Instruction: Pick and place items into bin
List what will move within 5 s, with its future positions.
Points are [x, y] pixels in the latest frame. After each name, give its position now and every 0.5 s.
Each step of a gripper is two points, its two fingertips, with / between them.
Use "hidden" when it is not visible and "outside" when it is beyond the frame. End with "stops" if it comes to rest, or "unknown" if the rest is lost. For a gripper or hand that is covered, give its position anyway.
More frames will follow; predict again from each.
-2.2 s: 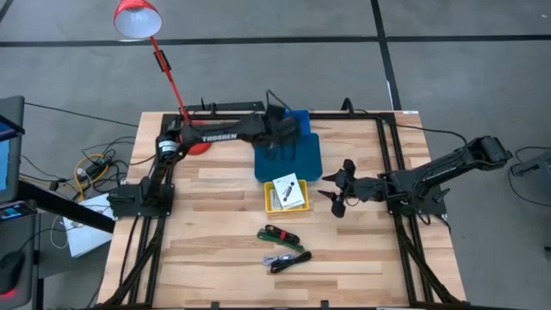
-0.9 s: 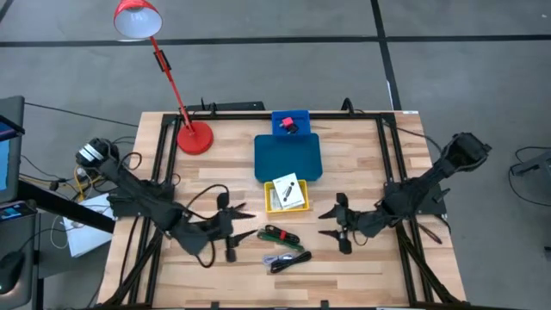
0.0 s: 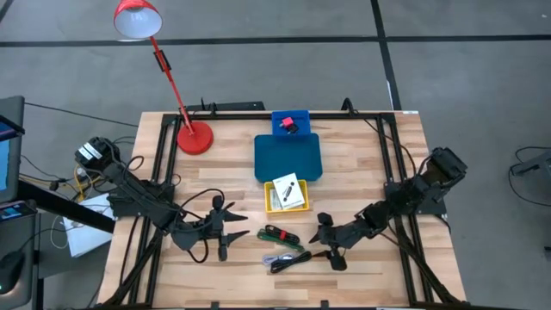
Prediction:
black cable bundle: [290, 262] [290, 262] [289, 262] [288, 263] [288, 263] [287, 268] [289, 266] [295, 213] [294, 178] [294, 143] [294, 153]
robot's left gripper: [249, 219]/[250, 230] [250, 232]/[249, 244] [249, 234]/[249, 246] [249, 234]/[249, 246] [249, 234]/[249, 246] [249, 234]/[249, 246] [249, 234]/[249, 246] [249, 234]/[249, 246] [249, 238]/[248, 250] stops
robot's right gripper: [313, 256]/[309, 244] [313, 252]/[311, 240] [313, 259]/[310, 247] [305, 263]/[303, 250] [303, 263]/[301, 252] [305, 270]/[304, 268] [302, 266]/[302, 265] [310, 204]/[310, 202] [306, 152]/[306, 149] [304, 139]/[306, 133] [304, 165]/[305, 160]

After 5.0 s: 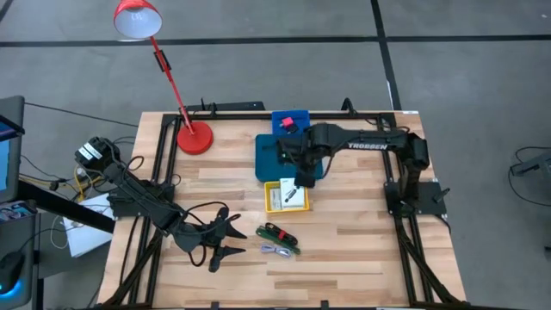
robot's right gripper: [304, 165]/[305, 160] [294, 208]/[294, 202] [290, 229]/[290, 223] [290, 236]/[290, 230] [290, 235]/[290, 229] [287, 239]/[287, 233] [286, 239]/[286, 234] [286, 238]/[287, 236] [286, 239]/[286, 238] [286, 225]/[285, 224] [293, 159]/[293, 158]

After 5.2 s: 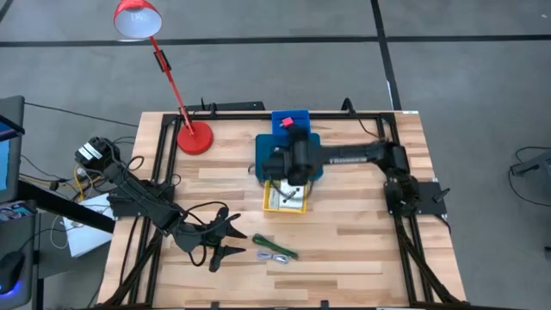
green cable bundle: [275, 246] [275, 246] [275, 246] [275, 246] [275, 246] [275, 246] [275, 245] [276, 246] [277, 248] [277, 245] [278, 221]
robot's right gripper: [296, 151]/[296, 148] [297, 151]/[297, 146] [296, 166]/[297, 158] [282, 229]/[281, 220] [285, 248]/[283, 240] [283, 250]/[281, 243] [285, 251]/[284, 244] [287, 249]/[286, 244] [288, 247]/[288, 247] [289, 242]/[289, 242] [289, 228]/[289, 228]

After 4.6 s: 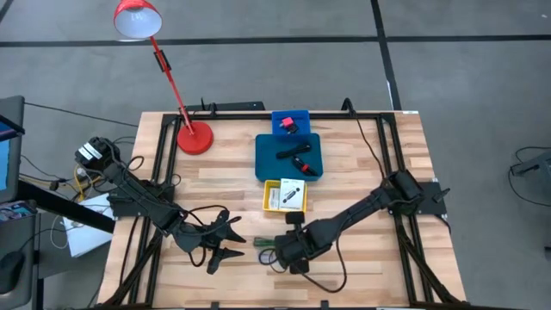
green cable bundle: [277, 244] [279, 215] [287, 171] [296, 154] [299, 153] stops
robot's left gripper: [247, 242]/[245, 254] [247, 242]/[245, 254] [247, 242]/[245, 254] [247, 242]/[245, 254] [246, 242]/[245, 254] [246, 244]/[244, 255] [246, 238]/[246, 249] [248, 231]/[248, 242] [255, 208]/[257, 218] [262, 224]/[262, 234] [280, 254]/[276, 266]
robot's right gripper: [288, 242]/[288, 242] [291, 219]/[291, 219] [297, 170]/[297, 170] [303, 146]/[303, 145] [297, 148]/[298, 145] [315, 154]/[314, 151] [338, 163]/[340, 160] [318, 216]/[318, 213] [314, 236]/[314, 232] [314, 232]/[314, 228] [313, 225]/[313, 221]

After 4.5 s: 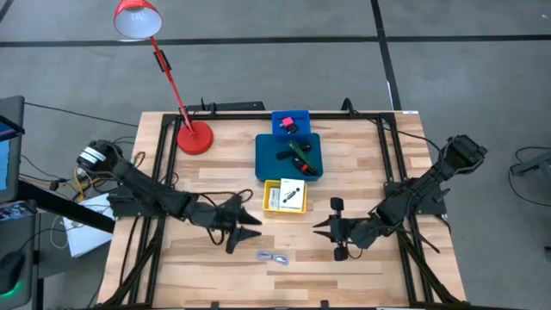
robot's left gripper: [262, 224]/[262, 234] [280, 254]/[276, 266] [272, 243]/[272, 255] [269, 245]/[268, 256] [272, 251]/[271, 262] [277, 260]/[276, 269] [273, 261]/[273, 263] [277, 220]/[276, 222] [279, 170]/[278, 172] [279, 147]/[279, 149] [278, 149]/[278, 154]

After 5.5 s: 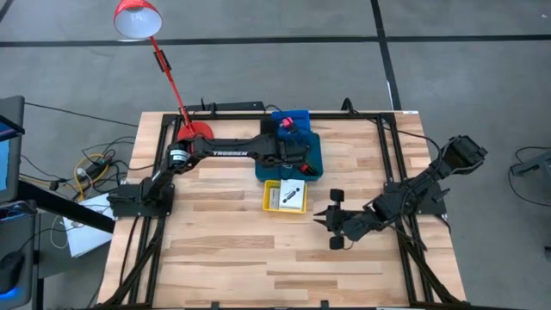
robot's left gripper: [267, 131]/[266, 140] [262, 148]/[263, 156] [270, 189]/[269, 198] [281, 265]/[273, 273] [303, 242]/[298, 253] [272, 213]/[268, 229] [235, 197]/[233, 210] [216, 196]/[213, 206] [215, 186]/[214, 196] [213, 194]/[210, 205] [218, 193]/[218, 202]
robot's right gripper: [314, 219]/[314, 216] [316, 207]/[316, 203] [300, 222]/[300, 219] [301, 247]/[299, 243] [322, 265]/[321, 261] [348, 231]/[346, 226] [357, 203]/[356, 199] [367, 192]/[365, 189] [357, 192]/[356, 188] [362, 212]/[360, 209] [355, 211]/[353, 208]

